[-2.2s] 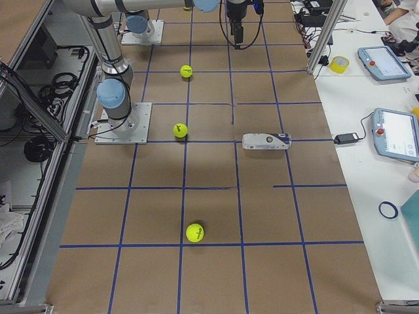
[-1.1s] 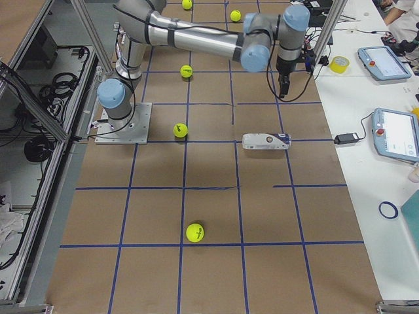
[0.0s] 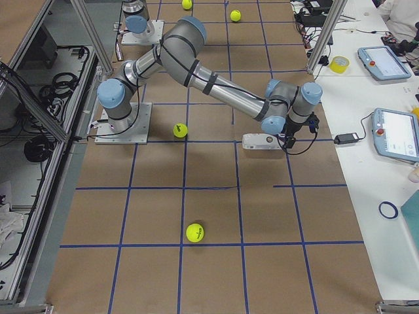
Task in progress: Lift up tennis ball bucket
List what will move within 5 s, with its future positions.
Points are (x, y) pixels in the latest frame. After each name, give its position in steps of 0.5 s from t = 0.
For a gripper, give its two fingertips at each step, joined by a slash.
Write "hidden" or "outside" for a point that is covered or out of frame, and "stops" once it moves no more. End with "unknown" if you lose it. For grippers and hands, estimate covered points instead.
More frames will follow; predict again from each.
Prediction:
white tennis ball can: (266, 141) (266, 141) (266, 141) (260, 118) (252, 88) (244, 58) (239, 58) (234, 59) stops
left gripper: (287, 148)/(286, 139) (286, 148)/(286, 140) (286, 148)/(285, 140) (276, 120)/(273, 113) (264, 82)/(257, 78) (251, 45)/(241, 43) (246, 44)/(234, 42) (242, 43)/(228, 41) (250, 39)/(231, 35) (256, 34)/(237, 28) (253, 38)/(236, 30)

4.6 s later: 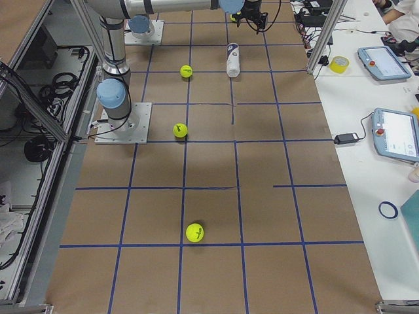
white tennis ball can: (232, 60) (232, 60) (232, 60) (232, 60) (233, 60) (233, 61) (239, 53) (248, 41) (256, 28) (258, 27) (255, 32)
left gripper: (257, 33)/(238, 27) (251, 39)/(235, 31) (246, 45)/(232, 34) (241, 46)/(234, 37) (234, 45)/(233, 38) (225, 41)/(227, 36) (225, 39)/(227, 34) (229, 39)/(230, 34) (232, 38)/(233, 33) (234, 38)/(234, 33) (236, 38)/(236, 33)
right gripper: outside outside outside outside outside (236, 48)/(236, 44) (242, 40)/(241, 36) (250, 29)/(249, 25) (259, 18)/(257, 14) (260, 16)/(259, 13) (256, 21)/(255, 17)

